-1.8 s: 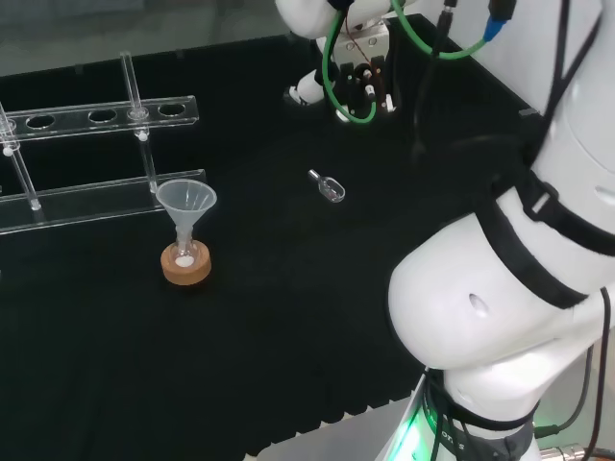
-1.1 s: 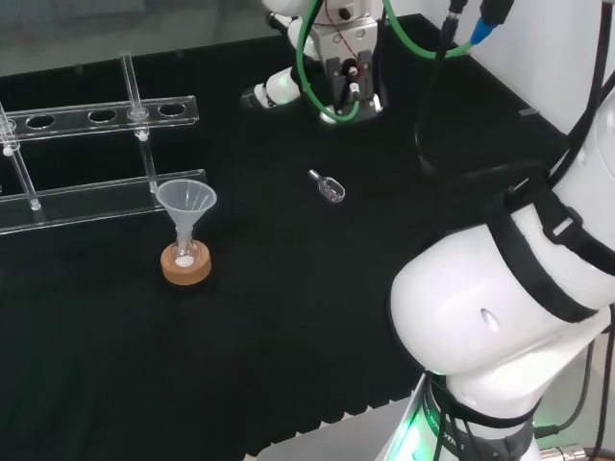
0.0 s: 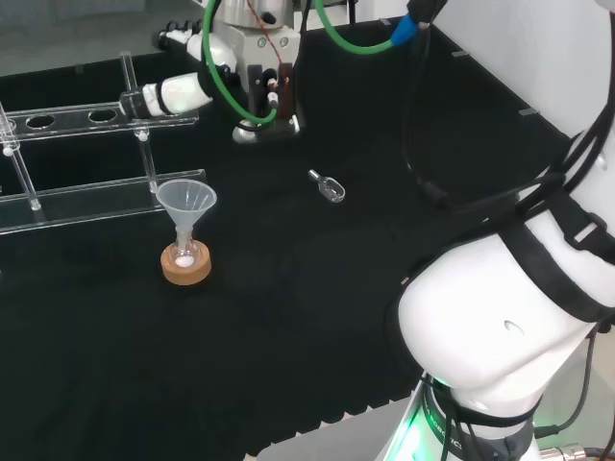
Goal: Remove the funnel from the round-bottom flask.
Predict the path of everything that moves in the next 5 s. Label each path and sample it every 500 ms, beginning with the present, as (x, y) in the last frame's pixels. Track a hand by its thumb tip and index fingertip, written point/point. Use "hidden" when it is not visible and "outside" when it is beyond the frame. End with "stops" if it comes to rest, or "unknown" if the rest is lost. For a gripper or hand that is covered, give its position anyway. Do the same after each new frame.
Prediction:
white five-fingered robot hand: (124, 106)/(158, 42) (109, 138)/(140, 74) (113, 166)/(150, 101) (120, 186)/(156, 120) (128, 201)/(159, 134) (123, 216)/(148, 147) (113, 229)/(135, 159) (108, 237)/(127, 166) (103, 242)/(121, 170) (99, 247)/(114, 174) (110, 228)/(129, 155)

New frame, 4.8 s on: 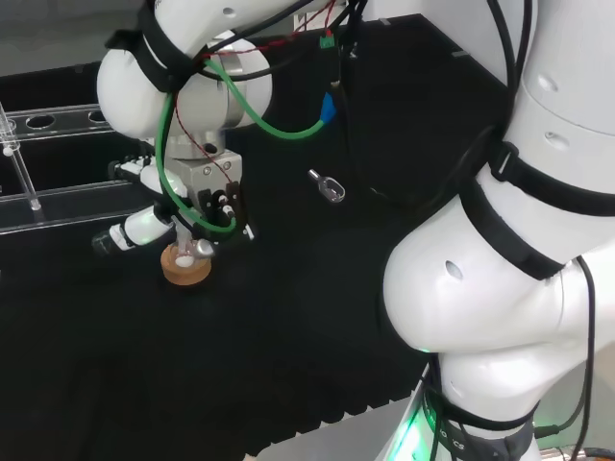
white five-fingered robot hand: (96, 245)/(111, 171) (131, 212)/(155, 143) (169, 190)/(203, 128) (171, 193)/(202, 132) (164, 202)/(191, 141) (148, 209)/(174, 146) (150, 203)/(175, 141) (160, 194)/(188, 133) (119, 222)/(138, 153) (136, 209)/(159, 143) (147, 199)/(172, 137)

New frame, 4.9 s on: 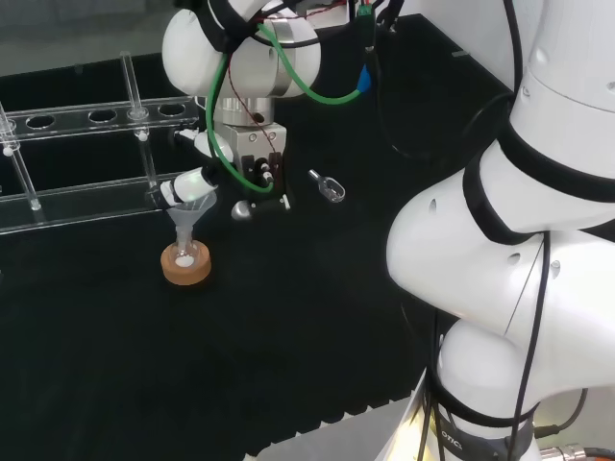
white five-fingered robot hand: (148, 199)/(173, 136) (146, 201)/(170, 138) (148, 206)/(170, 144) (144, 217)/(166, 155) (144, 220)/(162, 155) (142, 222)/(160, 158) (143, 229)/(160, 166) (144, 232)/(160, 174) (145, 234)/(160, 184) (146, 234)/(160, 189) (147, 234)/(159, 192)

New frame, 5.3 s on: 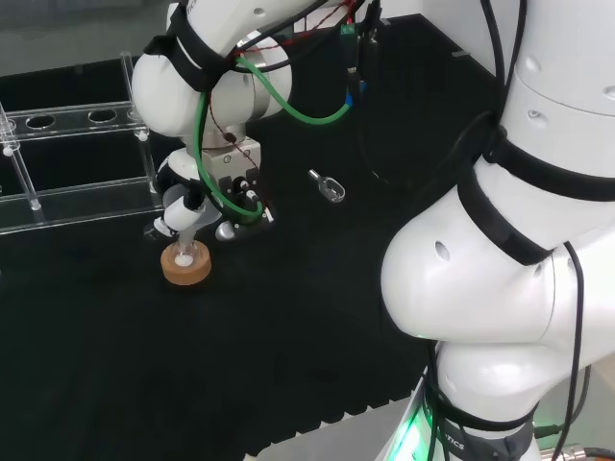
white five-fingered robot hand: (147, 233)/(159, 194) (148, 231)/(160, 187) (148, 231)/(161, 176) (150, 233)/(161, 166) (153, 244)/(163, 166) (154, 247)/(171, 177) (156, 249)/(178, 188) (158, 252)/(185, 199) (161, 253)/(186, 206) (164, 254)/(187, 214) (170, 252)/(189, 218)

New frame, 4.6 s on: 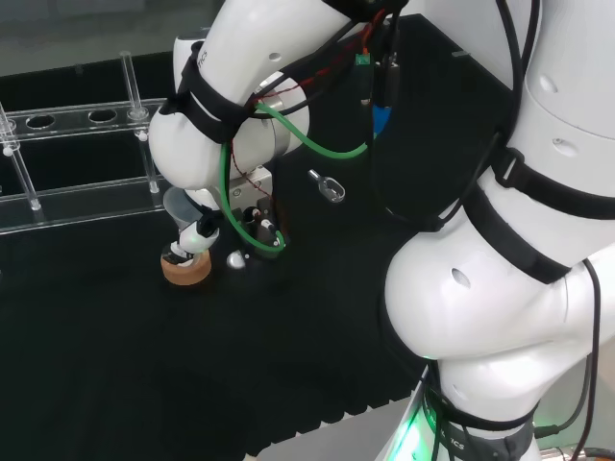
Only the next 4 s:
translucent plastic funnel: (190, 213) (190, 212) (190, 211) (189, 210) (187, 208) (183, 205) (180, 199) (179, 194) (179, 191)
white five-fingered robot hand: (164, 255)/(187, 216) (172, 251)/(189, 219) (179, 248)/(191, 222) (180, 243)/(192, 220) (179, 239)/(190, 219) (175, 236)/(187, 215) (173, 230)/(184, 210) (173, 226)/(184, 205) (174, 224)/(184, 203)

